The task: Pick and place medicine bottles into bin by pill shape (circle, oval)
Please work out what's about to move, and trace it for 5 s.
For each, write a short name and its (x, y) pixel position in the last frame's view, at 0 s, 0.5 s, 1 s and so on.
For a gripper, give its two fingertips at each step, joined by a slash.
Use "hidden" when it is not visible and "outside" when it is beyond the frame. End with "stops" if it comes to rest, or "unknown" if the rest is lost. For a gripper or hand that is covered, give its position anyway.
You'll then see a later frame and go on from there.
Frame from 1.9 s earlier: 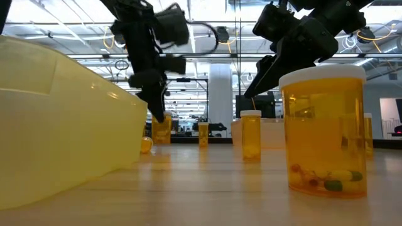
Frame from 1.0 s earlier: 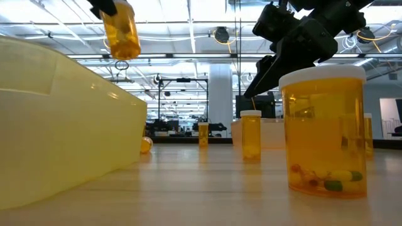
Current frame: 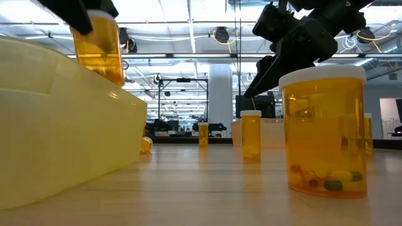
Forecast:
large amber bottle with green-yellow capsules: (324, 131) (324, 131) (324, 131) (324, 131) (324, 131) (324, 131) (324, 131) (320, 131) (301, 131) stops
robot's left gripper: (111, 51)/(89, 33) (105, 100)/(80, 98) (106, 113)/(78, 117) (113, 95)/(78, 91) (130, 56)/(105, 39) (174, 14)/outside (181, 11)/outside outside outside (250, 3)/outside (283, 32)/outside
robot's right gripper: (259, 89)/(250, 94) (259, 89)/(249, 94) (259, 89)/(250, 94) (267, 70)/(255, 82) (301, 54)/(280, 71) (355, 64)/(318, 88) (388, 123)/(329, 140) (359, 146)/(311, 154) (340, 126)/(299, 135) (355, 38)/(320, 59) (337, 1)/(313, 18)

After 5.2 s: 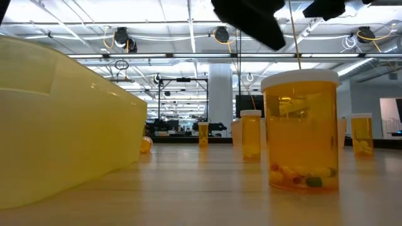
large amber bottle with green-yellow capsules: (301, 131) (301, 131) (301, 131) (292, 129) (278, 107) (247, 16) (162, 11) (77, 6) (5, 5) hidden hidden
robot's left gripper: (283, 46)/(282, 9) (295, 78)/(303, 68) (296, 112)/(306, 120) (297, 109)/(306, 111) (278, 95)/(286, 89) (246, 18)/outside outside outside outside outside outside
robot's right gripper: (324, 0)/(306, 14) (326, 6)/(309, 19) (326, 5)/(309, 19) (326, 5)/(309, 19) (328, 13)/(310, 25) (328, 17)/(310, 29) (326, 13)/(308, 24) (323, 7)/(305, 19) (323, 7)/(306, 19) (322, 1)/(304, 15) outside/(305, 10)

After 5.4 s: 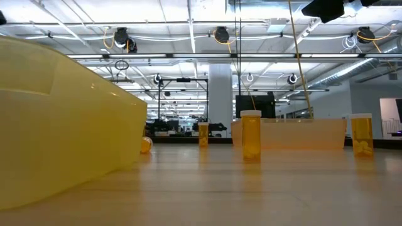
robot's left gripper: outside outside outside outside outside outside (65, 3)/outside outside outside outside outside
robot's right gripper: outside/(305, 11) outside/(305, 11) outside/(307, 9) outside/(307, 10) outside/(335, 22) outside outside outside outside outside outside

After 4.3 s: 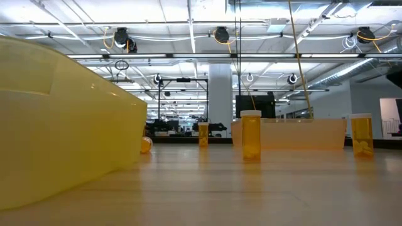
large amber bottle with red capsules: hidden hidden hidden hidden hidden hidden hidden hidden (350, 69) (277, 64) (259, 64)
robot's left gripper: outside outside outside outside outside outside outside outside outside outside (238, 26)/outside
robot's right gripper: outside outside outside outside outside outside outside outside outside/(361, 109) (271, 84)/(261, 93) (263, 90)/(256, 96)

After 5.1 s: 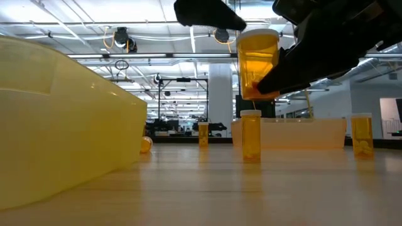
large amber bottle with red capsules: (259, 65) (258, 63) (256, 62) (255, 61) (256, 60) (250, 44) (149, 4) (59, 18) (48, 60) hidden hidden
robot's left gripper: (246, 28)/outside (251, 39)/(265, 0) (255, 59)/(272, 35) (257, 55)/(268, 38) (258, 54)/(267, 37) (252, 40)/(261, 17) outside (84, 1)/outside (71, 60)/(39, 29) (49, 99)/(3, 83) (42, 97)/outside
robot's right gripper: (262, 89)/(255, 96) (261, 88)/(255, 95) (258, 85)/(252, 92) (258, 85)/(252, 92) (259, 84)/(253, 92) (293, 90)/(268, 103) (368, 47)/(305, 78) (371, 49)/(307, 79) stops

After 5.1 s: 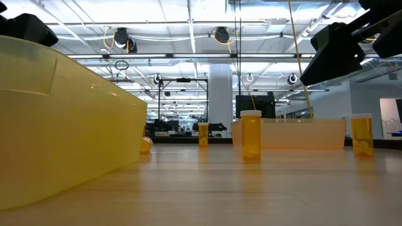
small amber pill bottle with white cap: (145, 145) (145, 145) (145, 145) (145, 145) (145, 145) (145, 145) (145, 145) (146, 145) (148, 144) (158, 134) (196, 85)
robot's left gripper: (38, 97)/outside (41, 99)/outside (51, 38)/outside (122, 53)/(124, 42) (131, 91)/(149, 84) (134, 130)/(154, 123) (131, 139)/(153, 132) (134, 154)/(156, 149) (137, 153)/(148, 151) (147, 142)/(154, 140) (188, 97)/(192, 93)
robot's right gripper: (371, 51)/(307, 80) (372, 51)/(307, 80) (350, 52)/(298, 79) (296, 74)/(274, 82) (252, 94)/(246, 92) (251, 77)/(243, 76) (244, 66)/(237, 66) (244, 65)/(236, 65) (244, 65)/(236, 66) (243, 65)/(236, 66) (230, 38)/(227, 53)

